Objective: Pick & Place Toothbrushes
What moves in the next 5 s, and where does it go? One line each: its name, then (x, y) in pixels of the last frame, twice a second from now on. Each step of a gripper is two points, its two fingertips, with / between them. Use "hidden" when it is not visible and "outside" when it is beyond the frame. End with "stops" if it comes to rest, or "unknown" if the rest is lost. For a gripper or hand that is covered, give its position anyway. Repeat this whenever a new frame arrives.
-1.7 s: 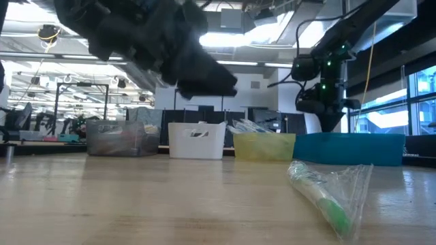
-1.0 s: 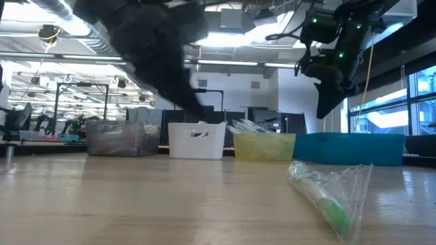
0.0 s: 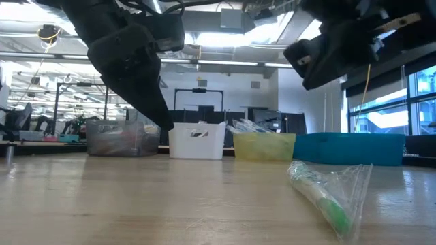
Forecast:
green and white toothbrush in clear wrapper: (326, 195) (326, 195) (327, 195) (325, 194) (264, 180) (267, 173) (290, 168) (290, 135) (294, 114) (300, 105) (313, 112)
robot's right gripper: (309, 85)/(305, 86) (326, 127)/(296, 123) (312, 159)/(280, 149) (307, 179)/(279, 171) (308, 183)/(299, 181) (311, 178)/(307, 177) (332, 165)/(330, 165) (331, 138)/(329, 138) (327, 114)/(326, 114) (323, 108)/(324, 108) (334, 114)/(335, 114)

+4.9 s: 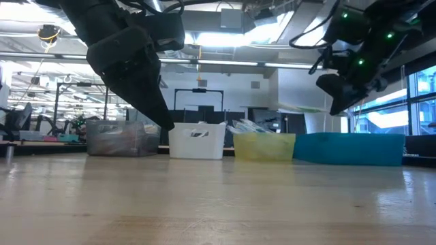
green and white toothbrush in clear wrapper: (311, 110) (321, 120) (330, 131) hidden hidden hidden hidden hidden hidden hidden hidden
robot's left gripper: (170, 128)/(171, 128) (169, 128)/(171, 128) (169, 128)/(170, 129) (169, 128)/(170, 128) (197, 98)/(195, 95) (202, 101)/(202, 100) (216, 66)/(213, 58) (179, 46)/(172, 35) (142, 38)/(133, 26) (129, 61)/(120, 49) (124, 96)/(121, 88)
robot's right gripper: (333, 113)/(334, 113) (343, 121)/(344, 120) (351, 129)/(352, 129) (353, 142)/(354, 142) (352, 152)/(354, 151) (347, 153)/(356, 150) (342, 132)/(353, 132) (330, 89)/(333, 98) (321, 53)/(313, 68) (327, 54)/(314, 69) (327, 39)/(314, 52)

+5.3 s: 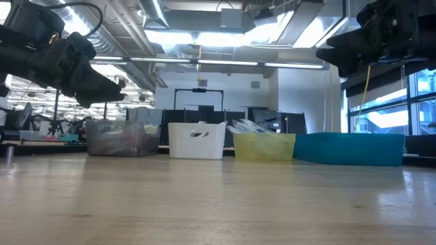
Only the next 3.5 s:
robot's right gripper: (325, 42)/(315, 54) (347, 50)/(332, 60) (363, 55)/(342, 66) (384, 34)/(351, 51) (383, 31)/(350, 56) (386, 26)/(350, 52) (387, 22)/(353, 45) (385, 23)/(355, 44)

